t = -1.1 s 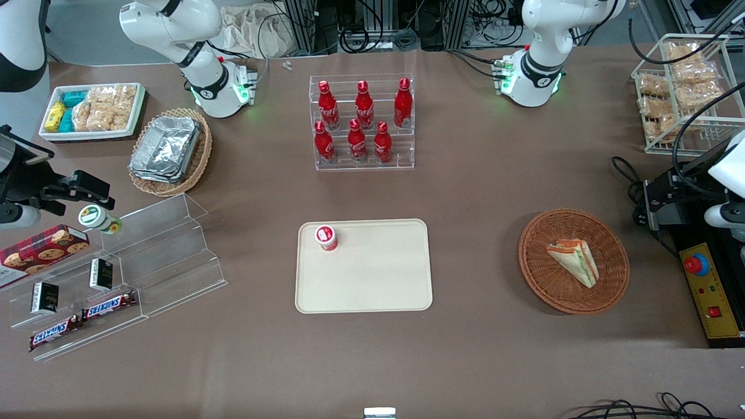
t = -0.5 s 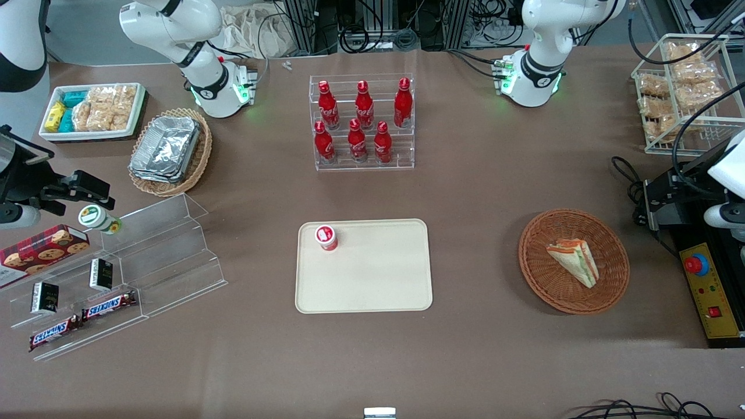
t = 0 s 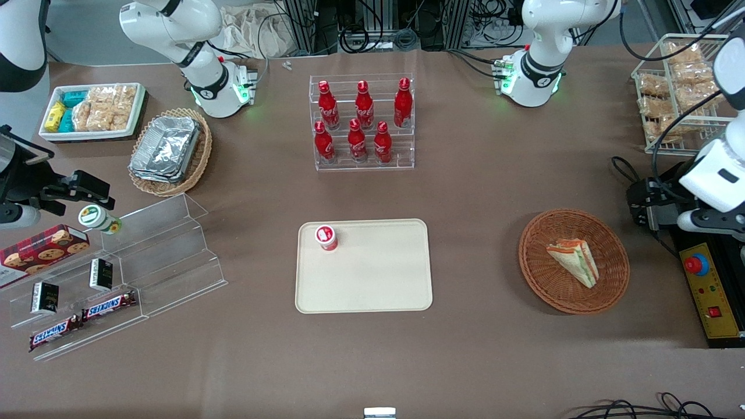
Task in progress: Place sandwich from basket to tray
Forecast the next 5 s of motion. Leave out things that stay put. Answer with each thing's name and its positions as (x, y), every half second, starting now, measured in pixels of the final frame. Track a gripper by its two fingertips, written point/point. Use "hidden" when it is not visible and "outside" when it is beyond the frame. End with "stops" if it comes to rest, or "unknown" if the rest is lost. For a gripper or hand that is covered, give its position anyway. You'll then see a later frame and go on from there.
triangular sandwich: (575, 261) (575, 261) (575, 261) (575, 261) (576, 260) (580, 258) (593, 236) (553, 225) (484, 225) (428, 243) (410, 257)
gripper: (631, 211)/(681, 214) (612, 222)/(655, 217) (596, 242)/(629, 229) (581, 263)/(605, 243) (568, 265)/(589, 245) (572, 259)/(582, 250) (592, 237)/(600, 231) (559, 214)/(565, 210) (479, 202)/(486, 201) (409, 225)/(415, 226) (407, 245)/(412, 246)

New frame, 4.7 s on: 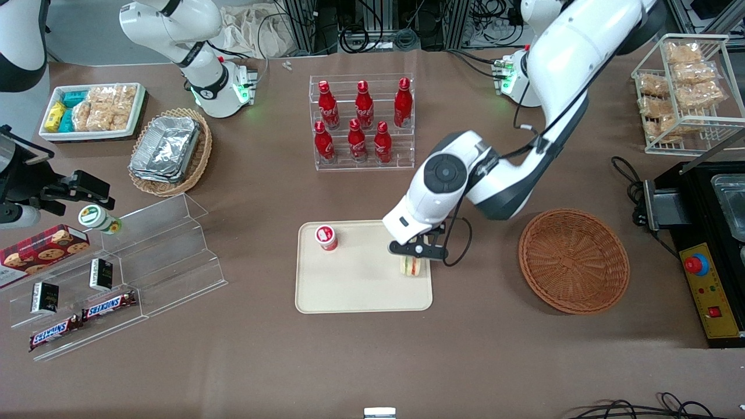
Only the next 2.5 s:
gripper: (407, 236)/(412, 236) (408, 246)/(414, 247) (404, 248)/(422, 250) (435, 232)/(472, 232) (496, 210)/(537, 213) (583, 189)/(631, 193)

